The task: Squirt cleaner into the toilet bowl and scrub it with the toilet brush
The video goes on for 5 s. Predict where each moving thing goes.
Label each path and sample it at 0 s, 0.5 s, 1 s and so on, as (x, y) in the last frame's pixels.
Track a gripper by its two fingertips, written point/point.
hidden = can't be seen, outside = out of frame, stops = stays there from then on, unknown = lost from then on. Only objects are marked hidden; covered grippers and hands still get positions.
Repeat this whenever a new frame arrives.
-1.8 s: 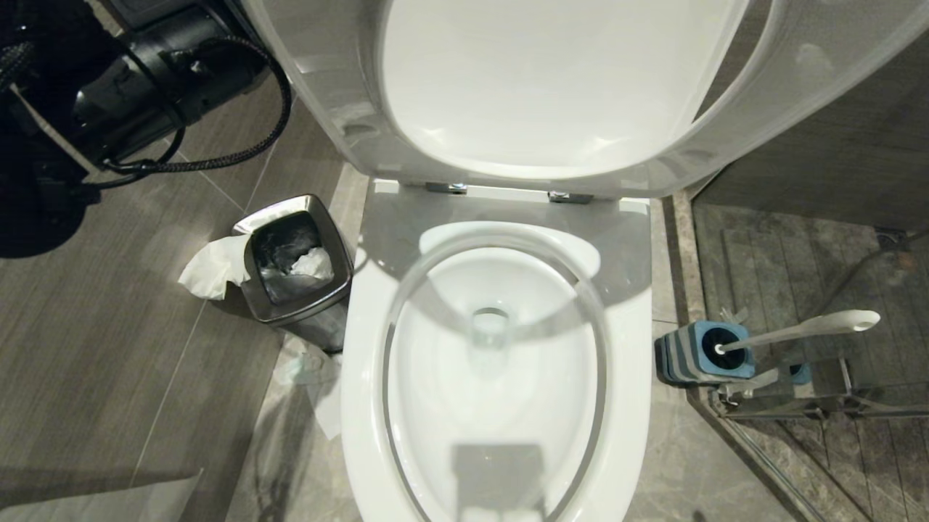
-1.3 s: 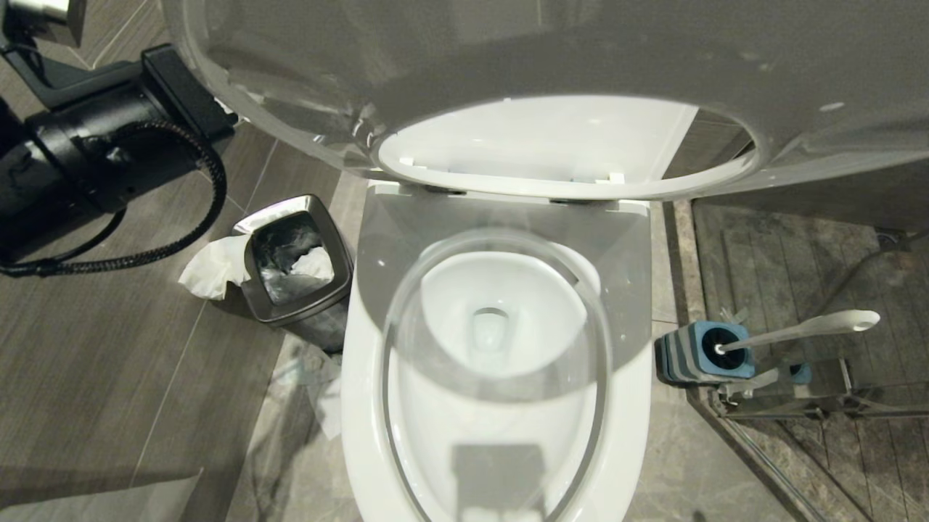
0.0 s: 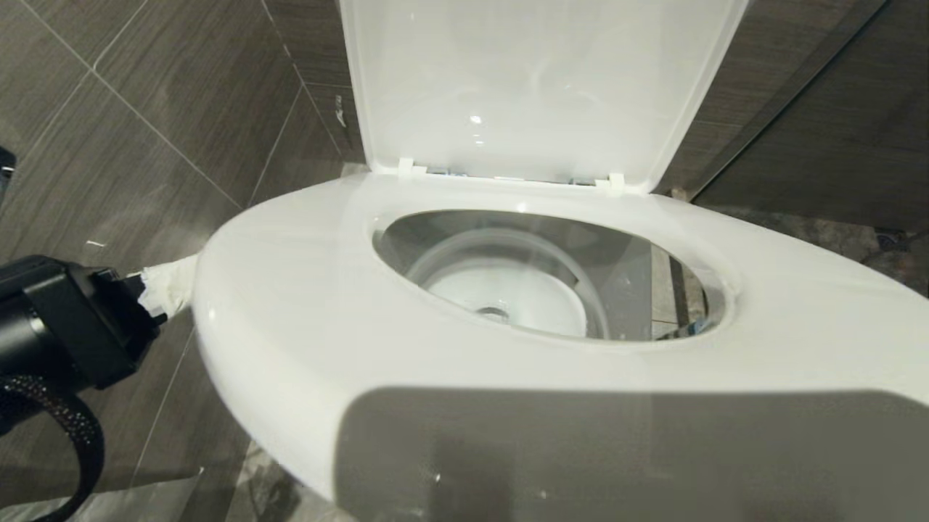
white toilet seat ring: (563, 341) (560, 356) (556, 366) (551, 370) (546, 373) (540, 375) (535, 377) (533, 378) stops
robot's left gripper: (265, 246)/(265, 246) (229, 199)/(230, 199) (220, 37)/(222, 36) outside outside (331, 15)/(332, 15) (344, 23)/(345, 23) (334, 29)/(336, 29) (324, 36)/(325, 36) (327, 26)/(328, 26) (345, 39)/(346, 39)

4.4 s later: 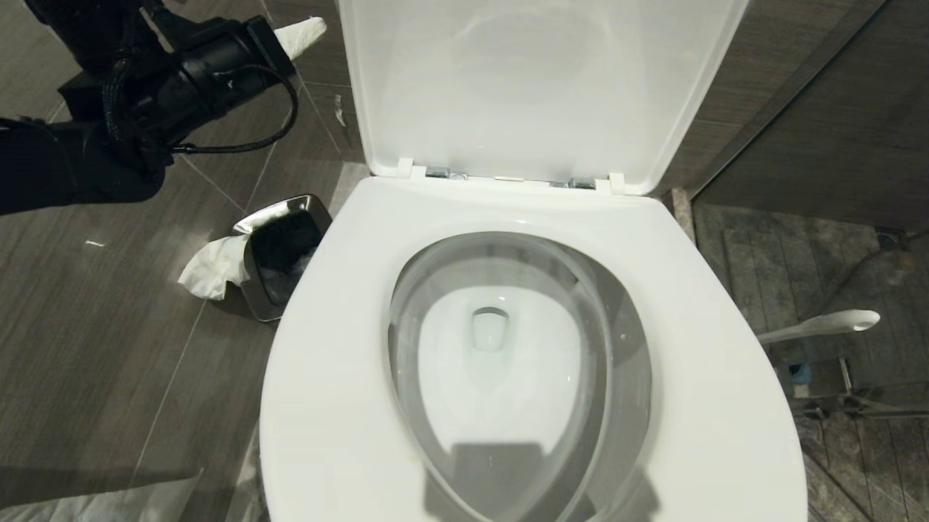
white toilet lid: (536, 75) (536, 75) (537, 75) (541, 75) (552, 75) (561, 76) (565, 82) (566, 92) (568, 133) (569, 193) (566, 242)
robot's left gripper: (325, 26)/(325, 25) (340, 37)/(341, 37) (360, 44)/(361, 43) (371, 39)/(372, 39) (372, 63)/(373, 62) (365, 108)/(366, 108) (327, 128)/(327, 128) (290, 124)/(290, 123) (182, 109)/(182, 107) (128, 56)/(128, 54) (106, 27)/(106, 25)

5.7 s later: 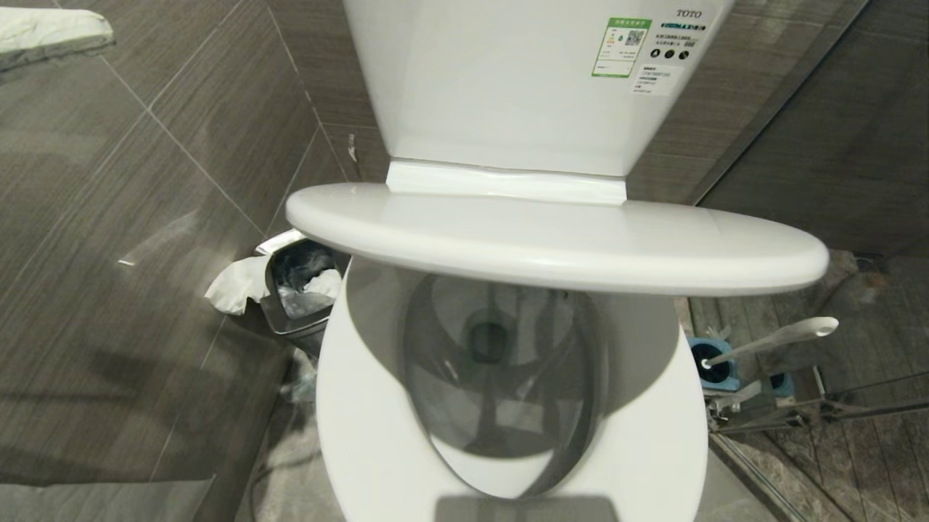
white toilet lid: (549, 236) (524, 242) (512, 255) (507, 267) (507, 274) (507, 279) (506, 284) (505, 291) (503, 302) (503, 326) (501, 345)
robot's left gripper: (111, 37)/(111, 34) (114, 36)/(114, 34) (129, 47)/(129, 45) (160, 120)/(160, 118) (195, 100)/(196, 100) (276, 108)/(278, 109) (363, 176)/(364, 177) (409, 263)/(410, 265) (440, 296)/(442, 298) (449, 333)/(450, 335) (460, 399)/(461, 402)

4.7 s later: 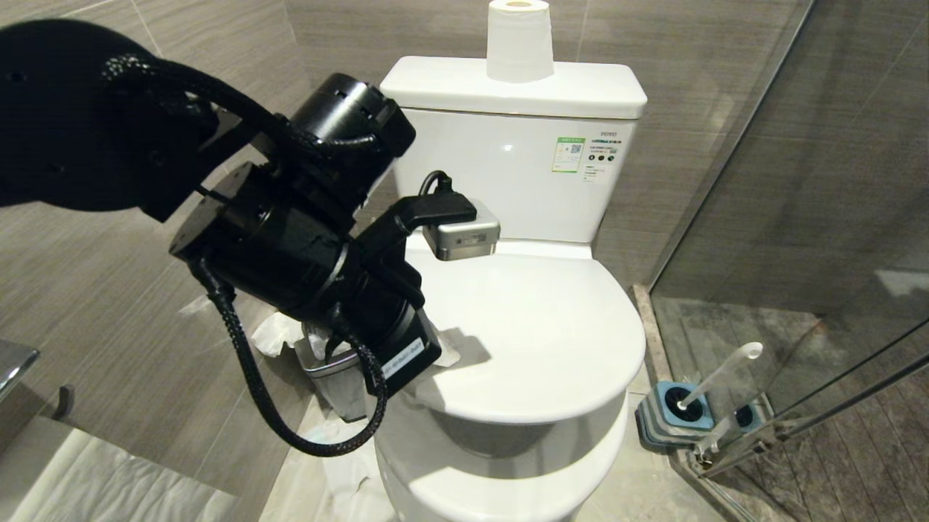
white toilet lid: (502, 334) (501, 351) (499, 368) (498, 383) (495, 389) (494, 394) stops
robot's left gripper: (453, 352)/(454, 354) (464, 429)/(465, 431) (463, 483)/(464, 486) (468, 499)/(469, 502) (504, 485)/(504, 488) (522, 495)/(523, 497) (546, 472)/(547, 475) (556, 473)/(557, 475) (553, 485)/(554, 487) (560, 492)/(561, 494) (560, 490)/(561, 492)

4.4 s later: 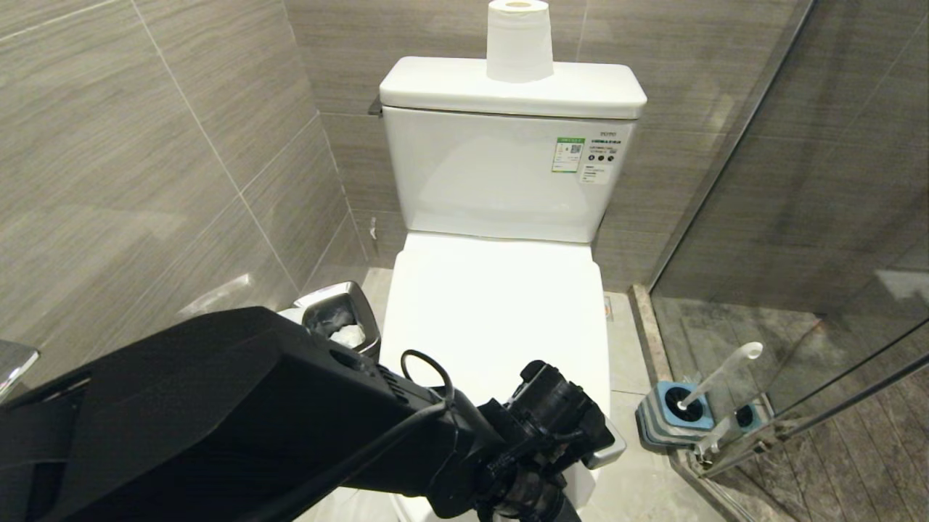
robot's left gripper: (557, 490)/(558, 492) (561, 493)/(562, 495) (561, 447)/(563, 449) (503, 332)/(504, 334) (377, 223)/(379, 225) (233, 97)/(236, 98) outside outside stops

